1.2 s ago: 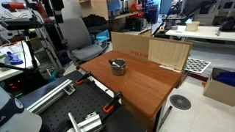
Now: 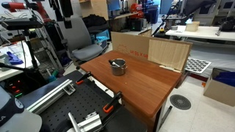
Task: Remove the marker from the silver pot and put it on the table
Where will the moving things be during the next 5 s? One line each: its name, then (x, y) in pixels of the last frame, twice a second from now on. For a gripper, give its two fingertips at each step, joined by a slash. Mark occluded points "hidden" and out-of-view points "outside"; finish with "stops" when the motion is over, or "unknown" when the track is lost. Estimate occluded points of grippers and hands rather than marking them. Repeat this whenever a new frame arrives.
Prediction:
gripper: (68, 28)/(61, 22) (78, 34)/(71, 26) (88, 40)/(83, 30) (96, 47)/(93, 38) (102, 53)/(100, 44) (105, 59)/(105, 50) (107, 61)/(108, 52) (108, 64)/(110, 57) (108, 65)/(109, 61) (108, 63)/(108, 62) (109, 61)/(109, 60)

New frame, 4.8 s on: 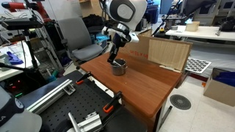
black and white marker: (116, 63) (115, 58) (113, 53) (113, 52) (114, 52) (114, 52) (115, 54) (116, 57) (117, 59) (119, 60) (122, 62)
gripper: (108, 63)/(109, 61) (109, 59)/(109, 57) (101, 50)/(101, 48) (101, 45)/(101, 44) (104, 50)/(103, 49) (105, 53)/(105, 52) (109, 56)/(108, 55) (109, 59)/(108, 58) (111, 59)/(109, 59) (112, 57)/(109, 57) (110, 53)/(107, 52)

